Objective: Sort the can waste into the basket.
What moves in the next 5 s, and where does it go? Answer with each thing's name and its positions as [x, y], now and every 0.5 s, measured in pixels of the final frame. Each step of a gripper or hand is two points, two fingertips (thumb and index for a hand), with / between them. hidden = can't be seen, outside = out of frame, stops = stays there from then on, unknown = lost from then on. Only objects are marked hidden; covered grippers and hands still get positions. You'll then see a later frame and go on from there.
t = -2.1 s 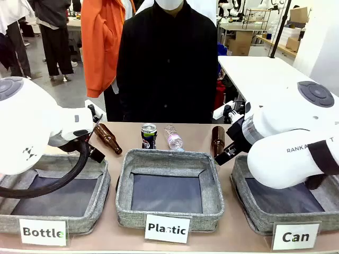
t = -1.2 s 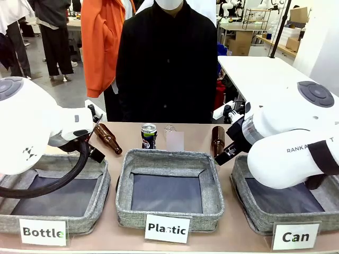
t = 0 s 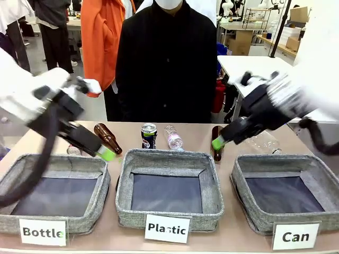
brown glass bottle: [107, 138] [107, 138] [107, 138] [107, 138] [107, 138] [106, 130] [101, 138] [95, 159] [89, 180] [86, 188] [86, 188]
hand on the left: outside outside outside [124, 115]/[119, 122] [116, 132]/[108, 141] [113, 126]/[104, 137] [107, 127]/[96, 139] [99, 139]/[86, 151] [92, 151]/[77, 163] outside outside
robot's left gripper: [113, 159]/[99, 153] [2, 103]/[7, 125] outside outside outside outside outside outside outside outside outside
robot's right gripper: [235, 143]/[216, 147] [313, 122]/[316, 100] outside outside outside [285, 115]/[274, 109] [251, 132]/[238, 133] [229, 131]/[222, 139] [187, 126]/[187, 137] [170, 131]/[170, 143] [172, 128]/[172, 140]

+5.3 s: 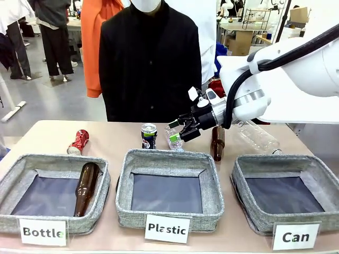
brown glass bottle: [218, 142] [218, 142] [218, 142] [216, 139] [206, 122] [184, 113] [142, 116] [101, 119] [72, 167] [65, 190] [66, 190]
hand on the left: outside outside outside outside outside [146, 118]/[140, 123] [127, 117]/[114, 123] [108, 117]/[88, 122] [85, 160]/[60, 168] [76, 166]/[57, 175] [107, 126]/[99, 133]
hand on the right: outside outside outside [208, 133]/[218, 137] [198, 119]/[208, 127] [188, 109]/[196, 118] [179, 103]/[181, 112] [169, 98]/[166, 105] [168, 97]/[163, 105] [168, 98]/[164, 106] [167, 100]/[163, 107]
robot's right gripper: [170, 127]/[170, 139] [162, 131]/[162, 142] [155, 131]/[154, 142] [201, 110]/[198, 122] [281, 106]/[272, 115] outside outside [322, 124]/[317, 123] [251, 129]/[244, 136] [198, 121]/[197, 136] [171, 115]/[170, 131]

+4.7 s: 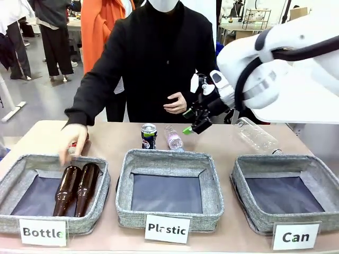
dark soda can: [149, 138] [149, 138] [149, 138] [149, 138] [149, 138] [149, 134] [154, 115] [206, 124] [269, 141] [279, 158] [276, 175]
small plastic bottle with pink label: [174, 139] [174, 139] [174, 139] [174, 139] [174, 139] [174, 139] [174, 139] [174, 139] [174, 139] [167, 152] [158, 168]
hand on the left: [77, 156]/[63, 165] [127, 106]/[124, 112] outside outside outside outside outside outside [180, 134]/[172, 138] [174, 144]/[167, 152] [167, 156]/[162, 169]
robot's right gripper: [184, 116]/[183, 132] [166, 121]/[166, 136] [157, 130]/[158, 144] [149, 134]/[150, 147] [143, 137]/[144, 145] [142, 136]/[142, 141] [141, 112]/[144, 117] [201, 133]/[206, 138] [263, 138]/[261, 141] [294, 171]/[289, 176] [292, 163]/[284, 170]

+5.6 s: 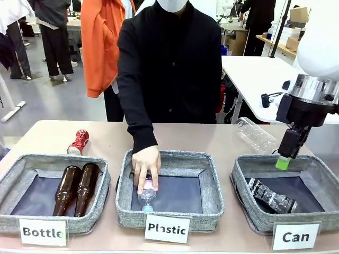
small plastic bottle with pink label: [147, 187] [149, 186] [156, 186] stops
large clear plastic bottle: [257, 137] [257, 137] [257, 137] [257, 137] [257, 137] [257, 137] [257, 137] [248, 135] [237, 132] [225, 129] [193, 159]
hand on the left: [159, 170]/[156, 190] [154, 141]/[150, 151] outside outside outside outside outside outside outside outside outside
hand on the right: outside outside outside outside outside outside [179, 113]/[178, 120] [187, 115]/[190, 118] [196, 117]/[205, 117] [206, 119]/[220, 116] [185, 146]/[198, 150]
robot's left gripper: outside outside outside outside outside outside [65, 113]/[36, 123] [71, 116]/[42, 124] [84, 117]/[60, 125] [89, 136]/[67, 144] [90, 142]/[75, 148]
robot's right gripper: [292, 159]/[282, 169] [279, 147]/[273, 153] [295, 132]/[301, 120] [294, 130]/[302, 116] stops

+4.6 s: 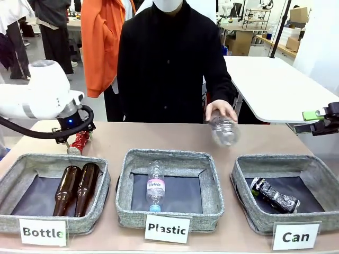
crushed red can: [78, 143] [78, 143] [81, 143] [82, 143] [72, 132] [37, 135] [22, 141] [56, 136] [178, 123] [222, 146] [266, 169]
small plastic bottle with pink label: [156, 186] [155, 186] [148, 185] [143, 184] stops
large clear plastic bottle: [223, 129] [186, 166] [173, 185] [172, 188] stops
hand on the right: [208, 120]/[224, 115] [179, 152]/[191, 158] [174, 162]/[183, 169] [216, 133]/[221, 137] outside outside outside outside outside outside outside
robot's left gripper: [90, 138]/[69, 146] [88, 144]/[79, 147] [86, 144]/[85, 144] [85, 148]/[84, 148] [86, 142]/[86, 142] [46, 143]/[46, 143] [33, 157]/[33, 157] [67, 146]/[66, 146] [211, 135]/[210, 135] [304, 173]/[303, 172] [314, 182]/[302, 164]
robot's right gripper: [296, 130]/[303, 116] [296, 130]/[303, 116] [296, 130]/[303, 116] [296, 130]/[303, 116] [296, 130]/[303, 116] [296, 130]/[303, 116] [296, 130]/[303, 116] [314, 126]/[322, 112] outside outside outside

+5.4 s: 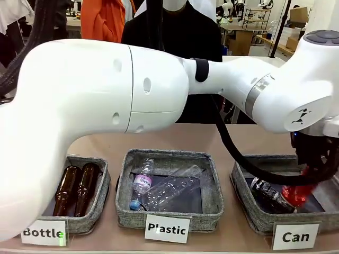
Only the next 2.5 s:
crushed red can: [301, 188] [318, 205] stops
robot's left gripper: [316, 181]/[299, 156] [305, 168]/[288, 143] [232, 119]/[214, 102] [133, 117]/[113, 114] [91, 121]/[85, 137] [103, 129]/[92, 140]
robot's right gripper: outside outside outside [269, 130]/[274, 113] [259, 128]/[264, 107] [256, 129]/[261, 109]

